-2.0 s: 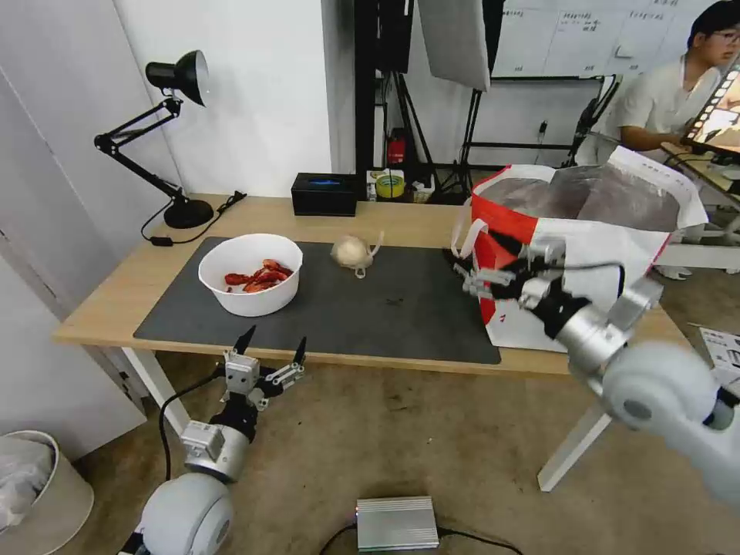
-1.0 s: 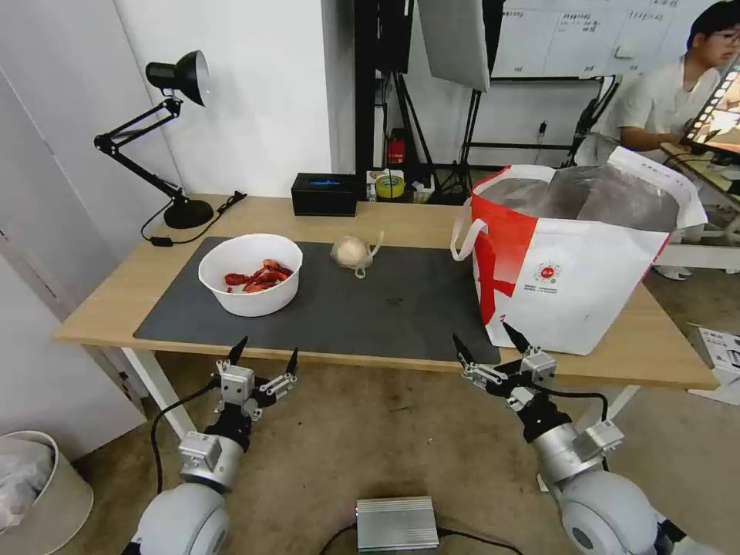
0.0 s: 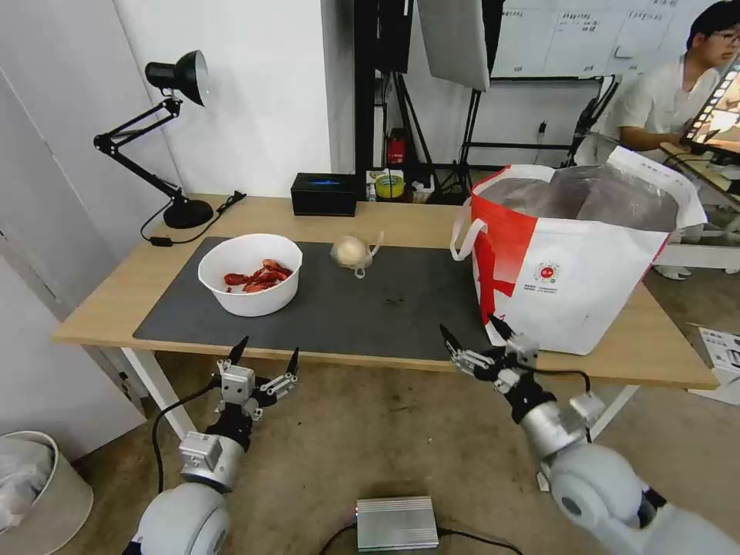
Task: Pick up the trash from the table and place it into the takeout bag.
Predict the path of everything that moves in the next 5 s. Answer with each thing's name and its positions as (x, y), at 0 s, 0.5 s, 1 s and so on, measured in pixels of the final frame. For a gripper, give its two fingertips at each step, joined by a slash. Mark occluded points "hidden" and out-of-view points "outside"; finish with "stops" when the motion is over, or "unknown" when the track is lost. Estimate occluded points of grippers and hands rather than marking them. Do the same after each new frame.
beige bun in knotted clear plastic bag: (353, 252) (353, 252) (353, 252) (353, 252) (353, 252) (353, 252) (351, 251) (350, 250) (363, 247) (383, 243) (404, 239)
robot's right gripper: (488, 317)/(443, 330) (464, 268)/(424, 277) (406, 236)/(368, 242) (380, 223)/(343, 230) (375, 232)/(339, 239) (368, 240)/(333, 247) (369, 244)/(336, 252) (356, 251)/(341, 255) (355, 250)/(353, 250) (358, 247)/(357, 248) (401, 239)/(400, 240)

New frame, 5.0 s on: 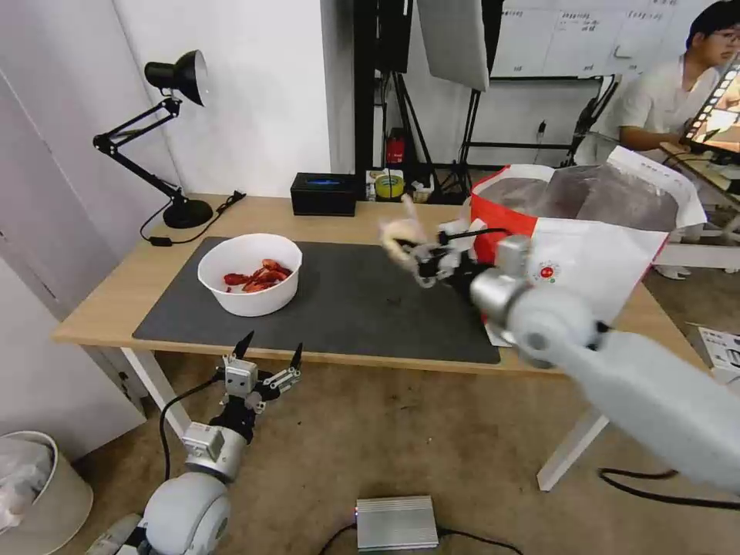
beige bun in knotted clear plastic bag: (404, 239) (495, 176) (537, 174) (567, 187) hidden hidden hidden hidden hidden hidden hidden
robot's right gripper: (401, 239)/(400, 240) (480, 180)/(477, 181) (557, 166)/(554, 167) (581, 195)/(579, 195) (597, 198)/(569, 196) (620, 196)/(558, 193) (539, 162)/(486, 169) (482, 233)/(436, 253) (478, 295)/(433, 311) (493, 319)/(444, 330) (497, 327)/(447, 338)

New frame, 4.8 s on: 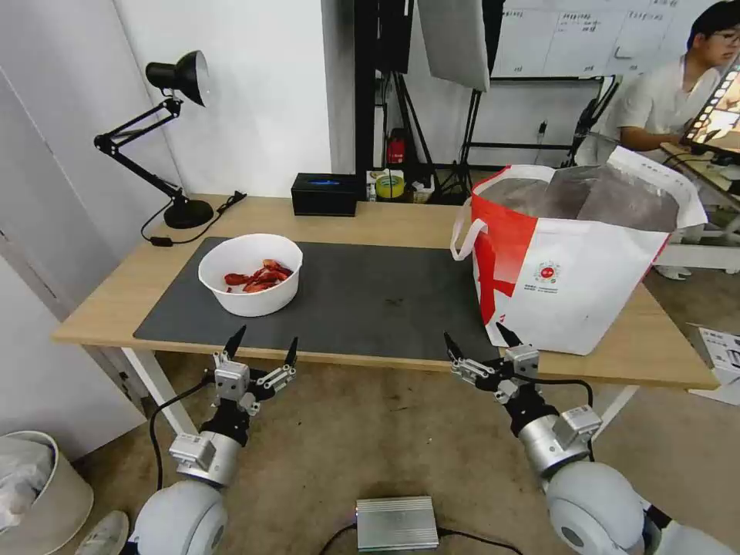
white plastic bowl with crayfish shells: (251, 274) (251, 274) (251, 274) (251, 274) (251, 274) (252, 276) (253, 279) (257, 279) (279, 260) (337, 214) (390, 173)
robot's left gripper: (243, 329)/(297, 340) (242, 330)/(296, 340) (188, 271)/(245, 277) (183, 258)/(230, 252) (173, 272)/(220, 265) (178, 278)/(224, 269) (200, 281)/(221, 277) (215, 281)/(215, 281) (235, 238)/(235, 238) (290, 201)/(290, 200) (339, 164)/(339, 164)

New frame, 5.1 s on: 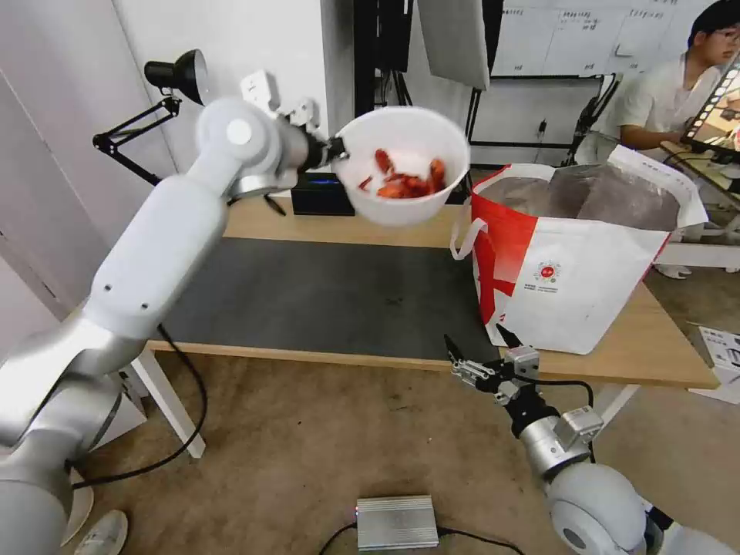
white plastic bowl with crayfish shells: (401, 165) (447, 143) (482, 135) (511, 139) (518, 147) (517, 153) (516, 159) (516, 162) (517, 157) (518, 152) (525, 152)
robot's left gripper: (348, 154)/(348, 154) (392, 128)/(393, 128) (419, 124)/(420, 124) (450, 130)/(451, 129) (456, 138)/(456, 138) (466, 157)/(466, 157) (467, 152)/(467, 152) (456, 158)/(456, 158) (461, 157)/(461, 157) (456, 134)/(456, 134) (482, 121)/(482, 121)

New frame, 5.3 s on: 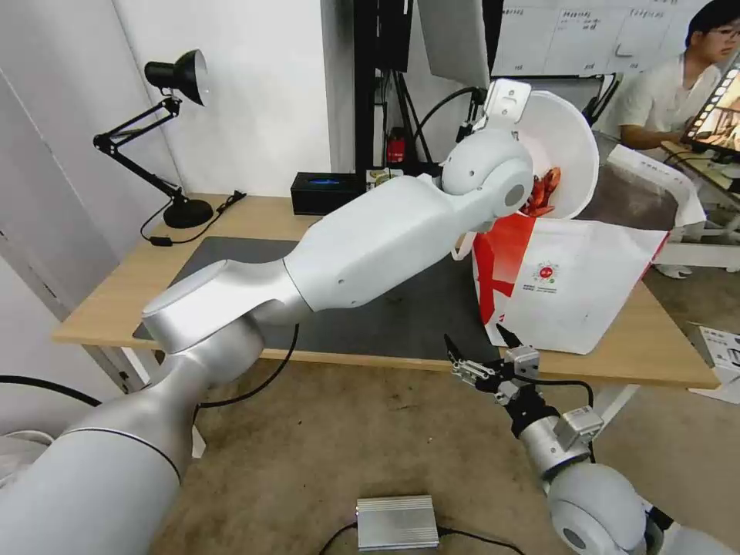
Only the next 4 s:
white plastic bowl with crayfish shells: (535, 156) (582, 185) hidden hidden hidden hidden hidden hidden hidden
robot's left gripper: (488, 124)/(488, 124) (517, 148)/(517, 148) (507, 171)/(519, 176) (489, 159)/(533, 174) (372, 153)/(428, 156) (261, 213)/(313, 220) (226, 276)/(279, 282) (211, 326)/(263, 327) (215, 338)/(266, 338)

